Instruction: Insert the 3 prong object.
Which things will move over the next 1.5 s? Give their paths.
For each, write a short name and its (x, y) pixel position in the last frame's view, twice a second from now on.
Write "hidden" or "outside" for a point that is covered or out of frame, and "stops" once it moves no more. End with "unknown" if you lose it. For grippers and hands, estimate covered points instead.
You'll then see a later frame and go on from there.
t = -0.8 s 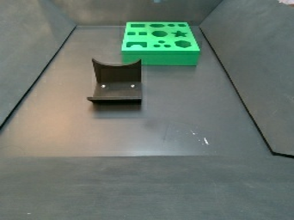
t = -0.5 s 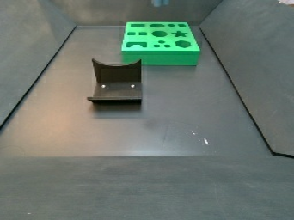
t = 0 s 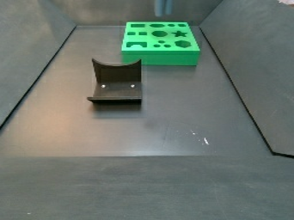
blue three-prong object: (163, 4) (172, 11) (166, 16) (162, 19)

